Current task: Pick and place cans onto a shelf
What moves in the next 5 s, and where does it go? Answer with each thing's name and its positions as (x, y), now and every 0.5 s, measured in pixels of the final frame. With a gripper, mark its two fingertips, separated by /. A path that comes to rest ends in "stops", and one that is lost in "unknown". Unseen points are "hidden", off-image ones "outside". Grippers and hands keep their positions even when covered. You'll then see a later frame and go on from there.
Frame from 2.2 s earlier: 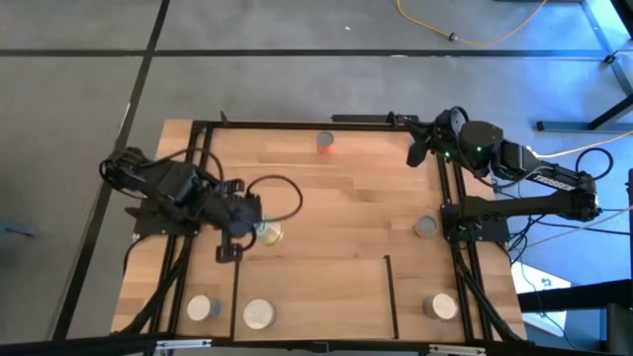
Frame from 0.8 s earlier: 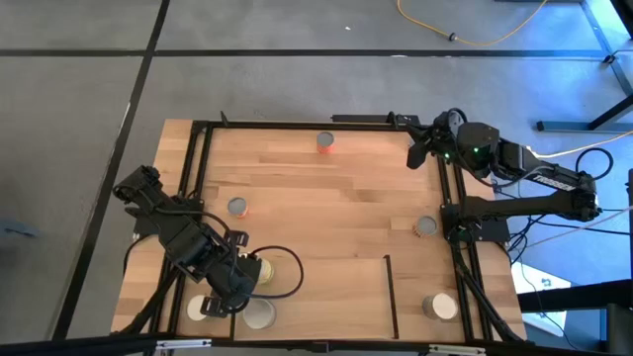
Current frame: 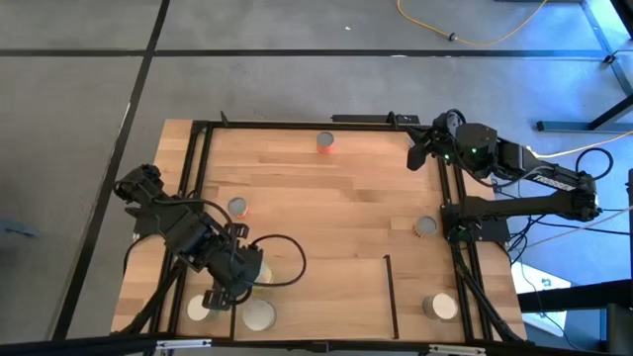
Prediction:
robot's left gripper: (241, 276)/(241, 276) (243, 280)/(243, 280) (242, 281)/(241, 281) (244, 278)/(243, 281) (261, 262)/(261, 264) (267, 218)/(268, 221) (246, 195)/(246, 196) (228, 182)/(228, 182) (225, 187)/(225, 187) stops
robot's right gripper: (405, 128)/(406, 127) (405, 128)/(406, 127) (405, 128)/(406, 127) (405, 128)/(406, 127) (399, 137)/(399, 136) (409, 138)/(409, 138) (429, 170)/(429, 170) (446, 223)/(446, 223) (451, 241)/(450, 240) (439, 255)/(438, 254) (454, 272)/(454, 272)

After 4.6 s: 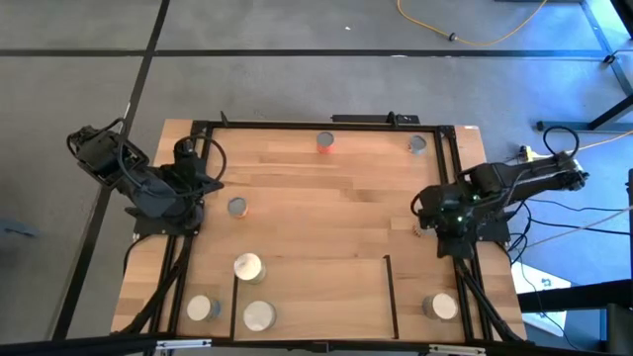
large can with teal and orange label: (440, 307) (440, 307) (440, 307) (440, 307) (440, 307) (440, 307) (440, 307) (439, 307) (434, 307) (429, 307) (421, 291)
robot's right gripper: (439, 259)/(439, 258) (451, 271)/(450, 269) (452, 276)/(450, 273) (452, 288)/(450, 285) (443, 296)/(441, 293) (439, 298)/(438, 295) (438, 298)/(436, 295) (436, 297)/(436, 297) (430, 295)/(430, 295) (433, 295)/(433, 295) (441, 280)/(441, 280)

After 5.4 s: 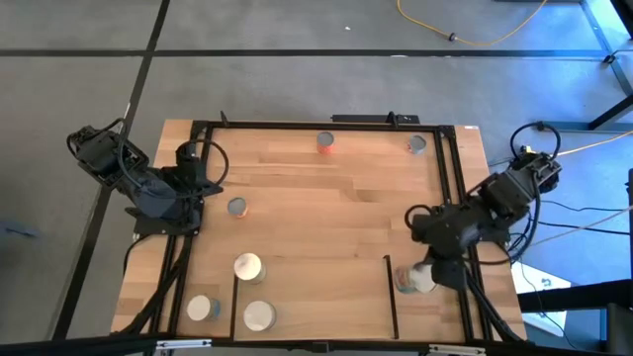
large can with teal and orange label: (414, 279) (376, 265) (361, 269) (353, 278) (351, 279) (350, 276) (349, 275) stops
robot's right gripper: (425, 264)/(425, 264) (386, 250)/(386, 250) (356, 250)/(356, 250) (359, 260)/(359, 260) (356, 262)/(356, 262) (355, 260)/(355, 260) (354, 258)/(354, 258) (353, 259)/(353, 258) (353, 258)/(353, 257) (350, 257)/(350, 255) (355, 252)/(355, 252)

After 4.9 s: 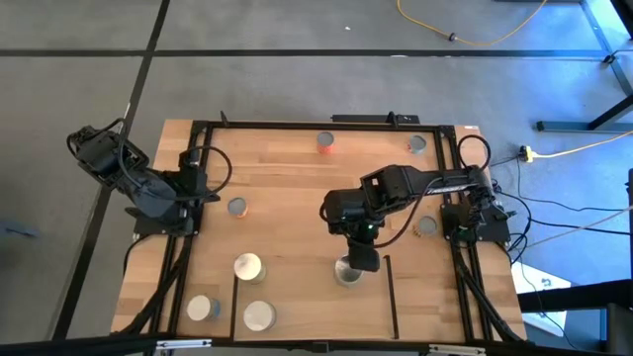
large can with teal and orange label: (348, 271) (348, 271) (348, 271) (341, 272) (333, 273) (313, 281) (305, 284) (302, 281) (296, 276) (291, 269) (290, 268)
robot's left gripper: (221, 200)/(221, 200) (220, 201)/(220, 201) (220, 201)/(220, 201) (221, 200)/(221, 200) (220, 201)/(220, 201) (220, 201)/(220, 201) (220, 201)/(220, 201) (220, 202)/(220, 202) (220, 202)/(220, 202) (220, 202)/(220, 202) (226, 222)/(226, 222)
robot's right gripper: (351, 255)/(351, 254) (364, 264)/(364, 263) (372, 270)/(372, 269) (370, 266)/(370, 266) (347, 266)/(347, 266) (325, 277)/(325, 277) (324, 288)/(324, 288) (314, 302)/(314, 302) (308, 290)/(308, 290) (304, 280)/(304, 280) (318, 256)/(318, 256)

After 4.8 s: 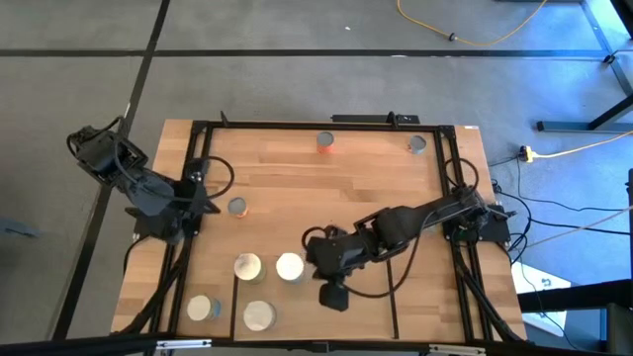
large can with pale label: (260, 314) (260, 314) (260, 314) (260, 314) hidden hidden hidden hidden hidden (247, 312) (247, 312)
robot's left gripper: (221, 212)/(221, 212) (242, 231)/(242, 231) (259, 260)/(259, 260) (258, 271)/(258, 271) (281, 316)/(281, 316) (285, 314)/(285, 314) (278, 317)/(278, 317) (273, 316)/(273, 316) (269, 313)/(269, 313) (268, 313)/(268, 313) (215, 310)/(215, 310)
robot's right gripper: (315, 277)/(315, 277) (322, 237)/(322, 237) (328, 211)/(328, 211) (337, 238)/(337, 238) (339, 251)/(339, 251) stops

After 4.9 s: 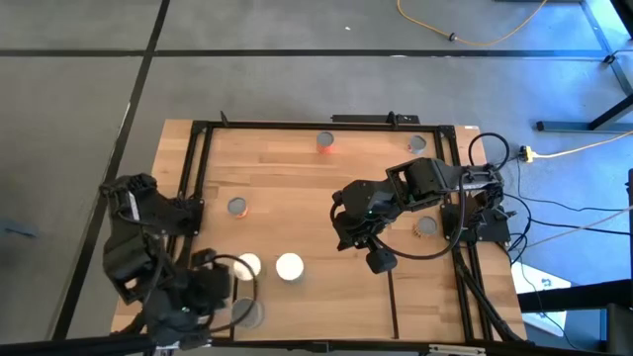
robot's left gripper: (226, 308)/(226, 308) (193, 317)/(193, 317) (184, 312)/(186, 317) (186, 323)/(187, 328) (189, 313)/(189, 319) (193, 317)/(192, 323) stops

